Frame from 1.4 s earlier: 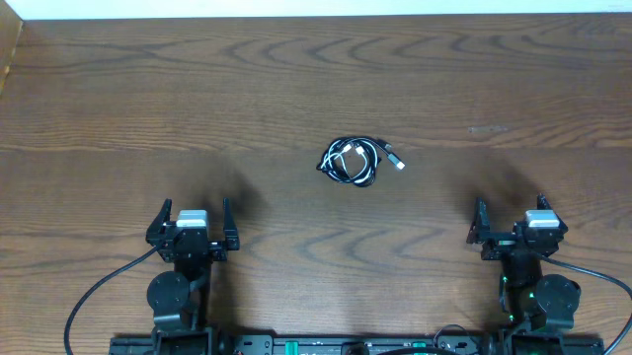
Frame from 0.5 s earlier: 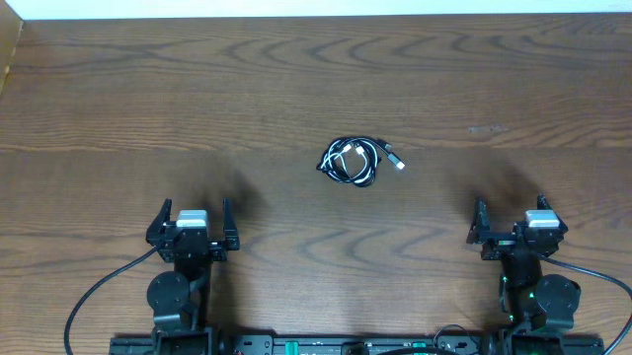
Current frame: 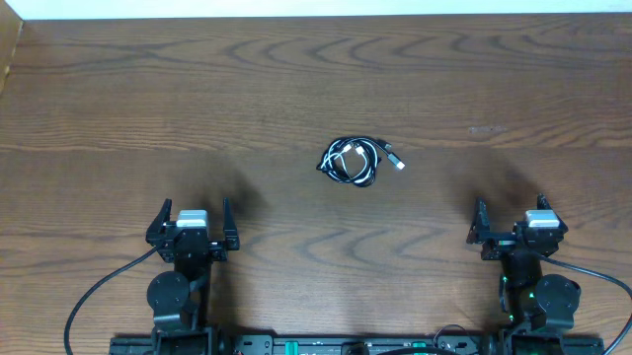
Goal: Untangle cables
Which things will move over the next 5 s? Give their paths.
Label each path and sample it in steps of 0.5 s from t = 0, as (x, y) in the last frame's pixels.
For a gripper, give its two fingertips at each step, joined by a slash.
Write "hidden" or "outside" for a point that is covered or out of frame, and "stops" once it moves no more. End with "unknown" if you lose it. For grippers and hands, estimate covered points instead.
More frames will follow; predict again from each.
robot's left gripper: (173, 200)/(227, 201) (173, 200)/(226, 201) (165, 203)/(218, 200) (163, 204)/(217, 200) (159, 206)/(213, 202) (148, 188)/(205, 184) (169, 163)/(224, 165) (242, 127)/(290, 136) (299, 127)/(336, 137) (312, 152)/(333, 161) (326, 146)/(345, 157)
robot's right gripper: (479, 198)/(535, 197) (479, 198)/(535, 197) (478, 198)/(535, 197) (476, 199)/(532, 196) (473, 198)/(529, 194) (469, 198)/(525, 190) (468, 161)/(524, 148) (451, 111)/(497, 99) (444, 105)/(485, 94) (441, 119)/(478, 112) (441, 121)/(480, 114)

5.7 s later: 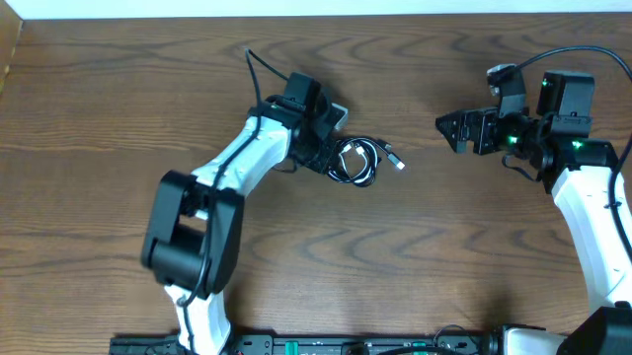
black cable: (353, 161) (354, 158) (346, 141) (339, 124) (337, 117) (346, 118) (347, 124) (357, 119) (360, 118) (363, 112) (367, 111)
white cable: (354, 160) (355, 158) (348, 141) (341, 125) (339, 117) (346, 115) (348, 122) (351, 117) (356, 119) (360, 111) (366, 111)
robot's left gripper: (326, 158)/(337, 164) (335, 147)/(337, 147) (342, 100)/(343, 100) (346, 85)/(347, 84) (346, 79)/(347, 77) (353, 82)/(353, 80) (359, 88)/(360, 87) (331, 105)/(332, 105) (344, 129)/(346, 129) (338, 101)/(340, 101) (354, 99)/(355, 98)
robot's right gripper: (437, 121)/(475, 114) (438, 118)/(475, 111) (425, 113)/(460, 111) (397, 118)/(430, 113) (359, 127)/(384, 111) (350, 132)/(362, 120) (359, 122)/(359, 122) (369, 119)/(369, 119) (369, 119)/(369, 119) (375, 106)/(375, 106) (374, 110)/(374, 110)

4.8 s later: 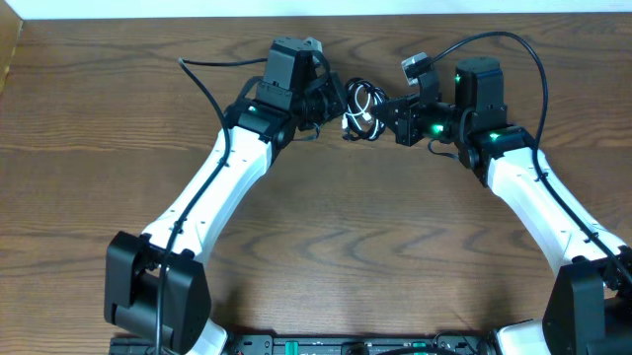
black cable: (365, 110) (369, 111) (374, 111) (399, 126) hidden (366, 157) (368, 157) (370, 156) (372, 156) (363, 151) (347, 144)
white cable: (363, 110) (370, 111) (373, 112) (386, 122) hidden (368, 160) (370, 160) (372, 159) (374, 159) (365, 154) (349, 146)
robot's left gripper: (349, 94)/(350, 93) (371, 111)/(373, 110) (358, 127)/(383, 116) (310, 137)/(336, 127) (249, 133)/(276, 122) (245, 133)/(272, 122) (280, 129)/(307, 121) (344, 131)/(372, 145) (351, 132)/(371, 156) (367, 120)/(369, 121) (373, 85)/(375, 86)
robot's right gripper: (374, 110)/(374, 110) (378, 108)/(378, 108) (384, 108)/(384, 108) (399, 122)/(399, 122) (420, 132)/(420, 132) (364, 150)/(397, 136) (393, 128)/(423, 126) (424, 120)/(454, 122) (423, 122)/(453, 124) (422, 122)/(451, 125) (402, 123)/(430, 123)

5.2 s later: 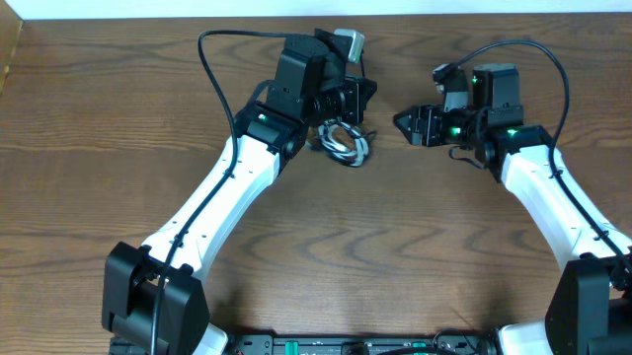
black cable: (342, 141) (347, 143) (324, 139) (328, 133) (332, 124) (332, 131) (333, 138) stops
white cable: (344, 143) (348, 146) (324, 142) (328, 136) (331, 128) (329, 134) (328, 139) stops
robot's left gripper: (374, 85)/(375, 85) (361, 77)/(363, 77) (352, 101)/(353, 101) (330, 119)/(331, 119) (326, 112)/(327, 112) (325, 106)/(327, 106) (324, 123)/(325, 123) (322, 135)/(323, 135) (295, 104)/(313, 100) (297, 127)/(314, 123) (300, 148)/(311, 144)
robot's right gripper: (394, 119)/(419, 117) (375, 128)/(397, 120) (375, 133)/(394, 127) (375, 131)/(394, 125) (373, 124)/(392, 120) (364, 120)/(383, 117) (367, 123)/(387, 120) (367, 120)/(390, 117) (359, 136)/(375, 132) (356, 141)/(373, 136) (356, 141)/(372, 136)

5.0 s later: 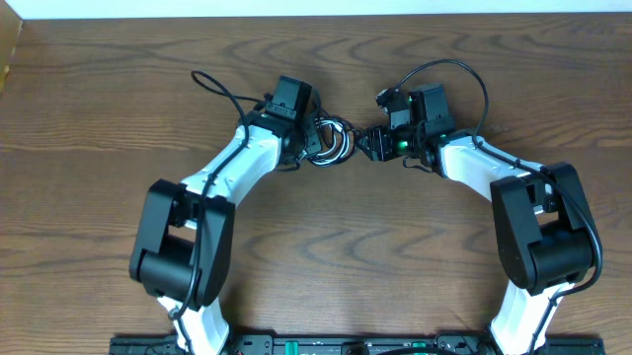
black cable: (329, 139) (332, 144) (338, 132) (344, 119) (350, 110) (355, 115) (360, 120) (350, 107) (350, 109) (344, 109) (339, 108)
white cable: (324, 141) (329, 145) (333, 132) (337, 119) (342, 109) (348, 112) (354, 114) (343, 102) (344, 105) (337, 105) (332, 102)
robot's left gripper: (300, 148)/(310, 145) (305, 153)/(306, 152) (306, 119)/(308, 118) (304, 93)/(306, 92) (328, 103)/(329, 103) (342, 112)/(343, 112) (342, 103)/(343, 103) (329, 92)/(331, 92) (328, 93)/(330, 93) (316, 93)/(318, 93) (319, 89)/(320, 90)
robot's right gripper: (356, 141)/(372, 136) (356, 142)/(373, 138) (359, 123)/(376, 118) (356, 106)/(372, 97) (364, 83)/(364, 83) (364, 81)/(364, 81) (357, 104)/(357, 104) (368, 96)/(378, 94) (364, 135)/(388, 125) (367, 151)/(391, 128) (371, 147)/(379, 139)

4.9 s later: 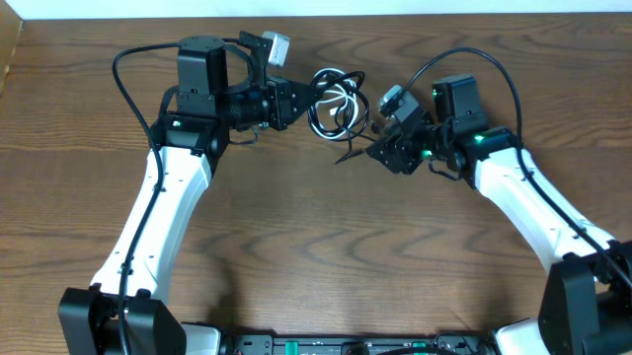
black cable: (342, 109) (331, 103) (329, 101) (320, 95) (328, 96) (332, 104) (334, 110) (327, 111) (319, 111) (310, 113) (305, 116)
white cable: (334, 104) (324, 98) (322, 96) (312, 92) (318, 92) (321, 100) (322, 105) (316, 105) (312, 108) (305, 112) (301, 113)
robot's left gripper: (320, 91)/(321, 91) (308, 85)/(309, 85) (306, 82)/(307, 82) (294, 75)/(295, 74) (298, 74)/(299, 73) (299, 78)/(300, 77) (297, 94)/(298, 94) (294, 93)/(295, 93) (298, 92)/(299, 92) (302, 83)/(303, 83) (300, 77)/(301, 77)
robot's right gripper: (368, 150)/(383, 135) (379, 121)/(379, 121) (372, 131)/(392, 114) (355, 133)/(370, 117) (359, 116)/(359, 116) (373, 90)/(373, 90) (369, 89)/(369, 89) (353, 101)/(353, 101) (326, 110)/(326, 110) (300, 132)/(316, 115) (318, 122)/(340, 101)

